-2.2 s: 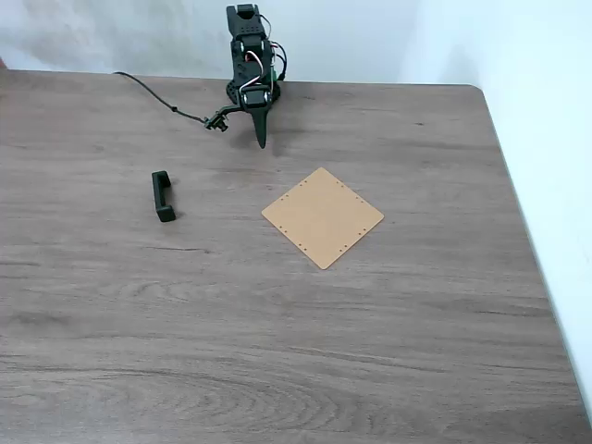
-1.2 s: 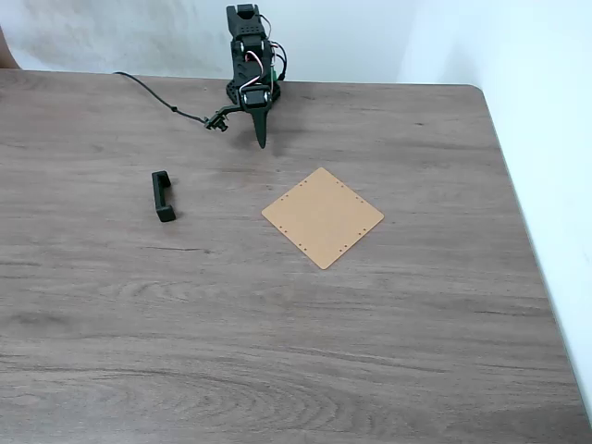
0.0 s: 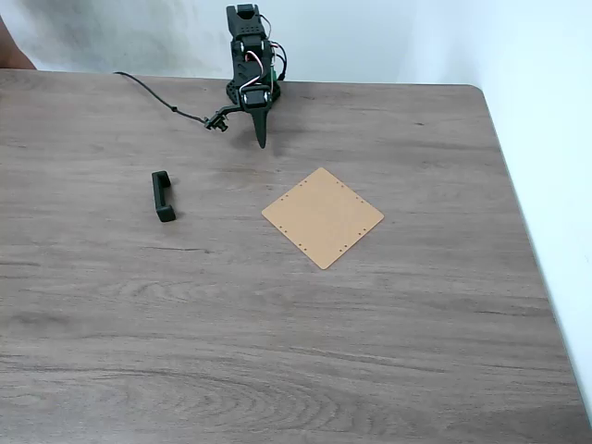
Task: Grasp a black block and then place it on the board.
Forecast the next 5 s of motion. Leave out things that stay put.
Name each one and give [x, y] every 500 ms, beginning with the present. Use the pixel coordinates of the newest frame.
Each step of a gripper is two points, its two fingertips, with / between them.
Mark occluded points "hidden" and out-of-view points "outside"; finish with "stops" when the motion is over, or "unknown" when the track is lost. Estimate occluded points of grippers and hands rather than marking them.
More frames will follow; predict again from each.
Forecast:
black robot gripper: [262, 146]/[263, 148] [262, 146]/[263, 148] [258, 147]/[259, 149] [229, 148]/[234, 151] [200, 149]/[210, 153] [180, 155]/[194, 160] [167, 165]/[184, 171] [154, 171]/[174, 179] [148, 177]/[167, 184] [147, 181]/[164, 188] [148, 184]/[162, 190]

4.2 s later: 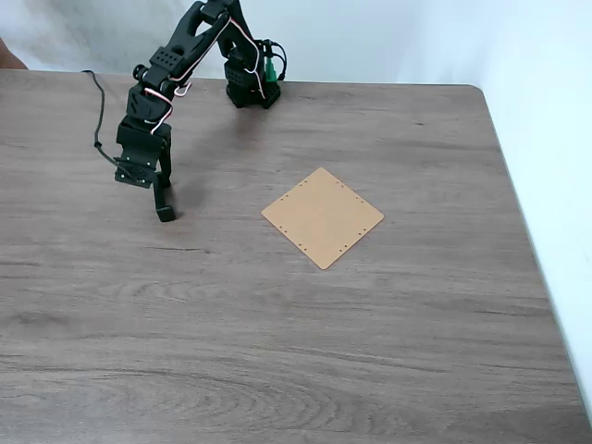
black clamp-shaped block: [163, 196] [159, 194] [155, 193] [153, 191] [170, 186] [233, 179] [280, 179] [296, 193] [304, 201] [313, 205] [321, 215]
black robot gripper: [146, 179]/[166, 187] [147, 182]/[164, 189] [149, 185]/[162, 191] [150, 187]/[161, 192] [168, 181]/[178, 188] [231, 176]/[241, 183] [279, 176]/[288, 183] [296, 191]/[305, 197] [304, 198]/[313, 205] [313, 201]/[323, 208] [316, 205]/[335, 211]

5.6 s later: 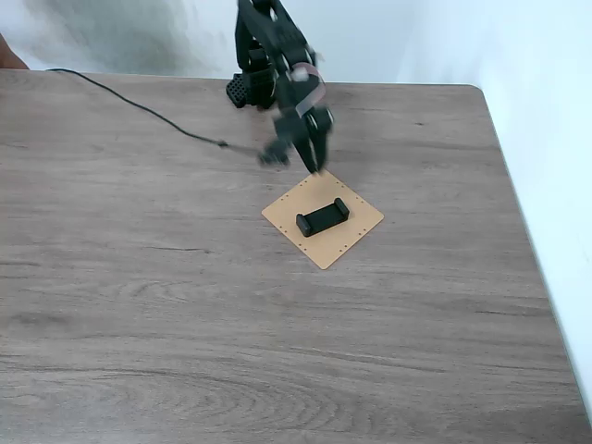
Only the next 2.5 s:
black robot gripper: [312, 172]/[320, 172] [262, 154]/[265, 156] [252, 145]/[254, 146] [254, 145]/[256, 147] stops

